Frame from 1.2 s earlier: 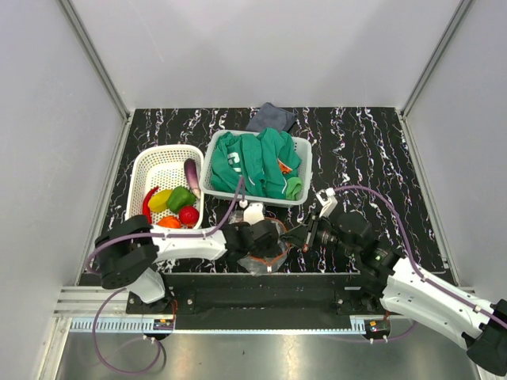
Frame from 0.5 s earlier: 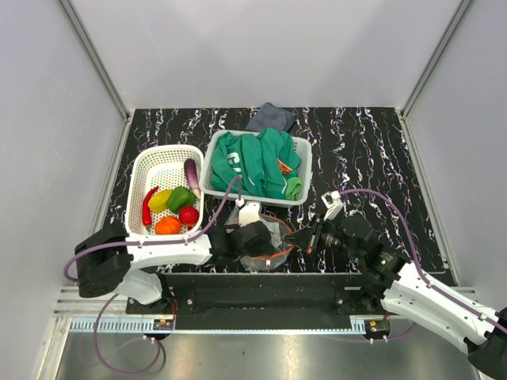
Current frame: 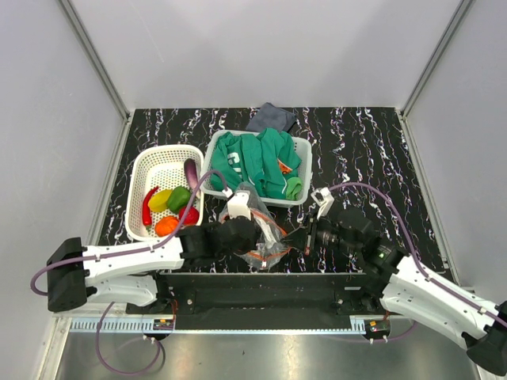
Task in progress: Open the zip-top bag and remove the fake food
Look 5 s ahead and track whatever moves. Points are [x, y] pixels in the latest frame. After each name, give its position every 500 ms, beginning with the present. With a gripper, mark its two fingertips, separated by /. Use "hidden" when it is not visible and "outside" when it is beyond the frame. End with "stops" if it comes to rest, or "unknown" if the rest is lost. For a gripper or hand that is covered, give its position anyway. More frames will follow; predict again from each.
clear zip-top bag with orange zipper: [255, 230] [249, 226] [231, 223] [225, 229] [222, 230] [227, 232] [234, 233] [242, 239] [246, 240] [254, 228] [266, 217]
grey fake fish: [249, 220] [242, 218] [224, 218] [219, 227] [217, 227] [221, 228] [225, 229] [227, 239] [228, 249] [215, 245] [193, 180]
robot's left gripper: [258, 234]/[258, 234] [251, 231]/[251, 231] [238, 224]/[238, 224] [234, 228]/[234, 228] [235, 229]/[235, 229] [233, 227]/[233, 227] [230, 225]/[230, 225] [227, 237]/[227, 237] [222, 264]/[222, 264] [205, 266]/[205, 266] [193, 212]/[193, 212]
robot's right gripper: [281, 240]/[281, 240] [281, 239]/[281, 238] [287, 242]/[300, 233] [257, 250]/[267, 241] [249, 240]/[252, 233] [254, 246]/[254, 246] [271, 250]/[271, 250] [279, 249]/[279, 249] [279, 243]/[279, 243] [289, 240]/[289, 240] [305, 241]/[305, 241]

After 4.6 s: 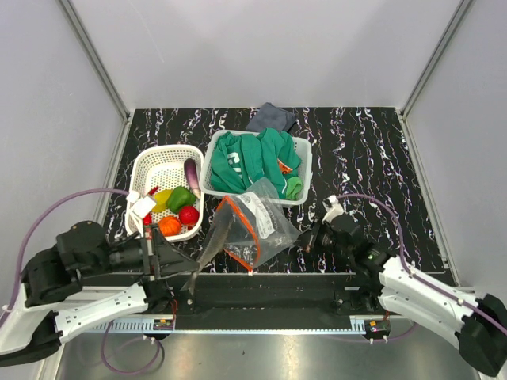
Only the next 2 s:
clear zip-top bag with orange zipper: [255, 226] [274, 213] [333, 185] [387, 206] [390, 212]
grey fake fish: [213, 244] [193, 177] hidden hidden [185, 188]
robot's left gripper: [200, 264]/[200, 264] [197, 202]/[197, 202] [166, 193]/[166, 193] [165, 201]/[172, 199] [167, 202]/[191, 194]
robot's right gripper: [293, 240]/[293, 240] [310, 241]/[310, 241] [350, 220]/[350, 220] [364, 225]/[364, 225] [341, 215]/[364, 229]

